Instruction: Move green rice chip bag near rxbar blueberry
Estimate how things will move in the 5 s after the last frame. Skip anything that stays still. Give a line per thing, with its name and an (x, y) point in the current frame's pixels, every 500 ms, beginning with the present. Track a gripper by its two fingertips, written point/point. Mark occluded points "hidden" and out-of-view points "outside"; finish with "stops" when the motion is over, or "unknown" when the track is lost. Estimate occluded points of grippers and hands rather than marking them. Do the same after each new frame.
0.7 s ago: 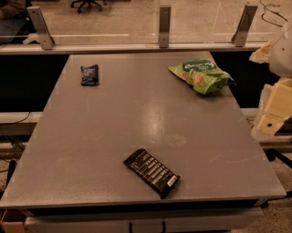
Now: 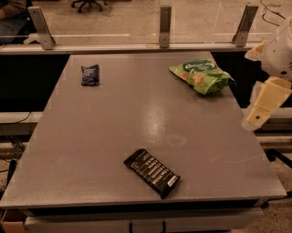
green rice chip bag: (203, 76) (203, 76) (203, 76) (203, 76) (202, 74) (202, 72) (200, 71) (198, 66) (190, 64) (175, 64) (151, 61)
robot gripper: (245, 127)/(246, 56) (231, 117)/(235, 53) (216, 107)/(224, 51) (204, 99)/(215, 50) (200, 94)/(209, 56) (198, 87)/(205, 63) (197, 81)/(203, 62) (197, 74)/(203, 55) (189, 72)/(194, 53) (174, 71)/(178, 53) (151, 69)/(154, 50)

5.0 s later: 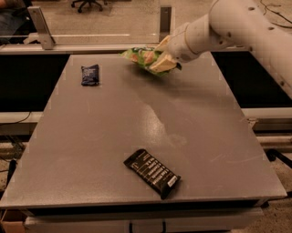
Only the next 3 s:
green rice chip bag: (151, 61) (135, 61) (119, 62) (115, 64) (112, 64) stops
robot gripper: (151, 69)/(154, 50) (134, 69)/(137, 51) (117, 69)/(120, 51) (113, 72)/(116, 54) (110, 74)/(112, 53) (119, 85)/(124, 37) (137, 85)/(144, 23)

